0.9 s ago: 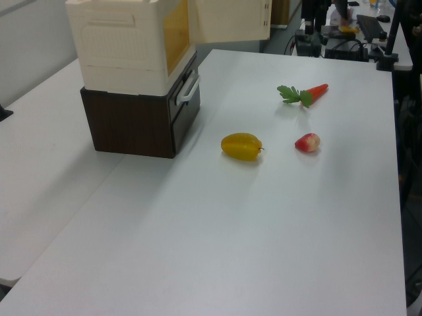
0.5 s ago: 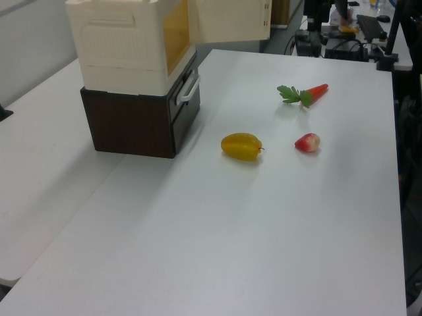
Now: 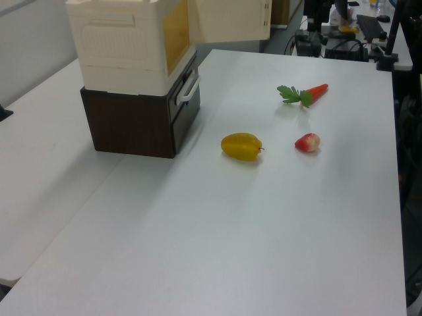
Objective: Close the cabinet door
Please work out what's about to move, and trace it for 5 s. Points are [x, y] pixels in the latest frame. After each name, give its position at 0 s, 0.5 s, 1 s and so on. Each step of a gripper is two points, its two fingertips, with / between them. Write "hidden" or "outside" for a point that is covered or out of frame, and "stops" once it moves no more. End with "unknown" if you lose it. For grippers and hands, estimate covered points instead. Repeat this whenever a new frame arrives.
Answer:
cream cabinet door: [233, 16] [233, 16] [233, 16] [233, 16] [233, 16] [233, 16] [233, 16] [233, 19] [226, 25] [211, 31] [191, 34]
gripper: [325, 23]/[312, 32] [321, 31]/[310, 39] [317, 37]/[315, 39] [308, 28]/[308, 28] [310, 14]/[310, 14] [294, 9]/[294, 9] [273, 8]/[272, 8] [258, 12]/[256, 12] [238, 22]/[237, 21] [219, 36]/[217, 35] [194, 42]/[192, 41]

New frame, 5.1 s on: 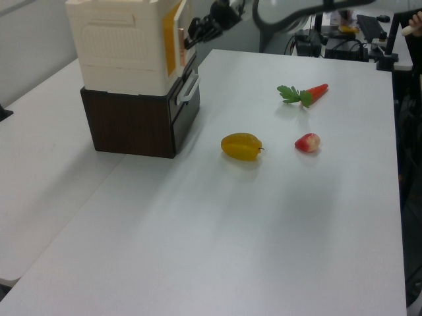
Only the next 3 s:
gripper: [186, 46]/[184, 46] [175, 49]/[173, 49] [172, 45]/[170, 45] [175, 42]/[173, 41] [220, 47]/[216, 46] [281, 56]/[277, 58] [315, 46]/[308, 50]

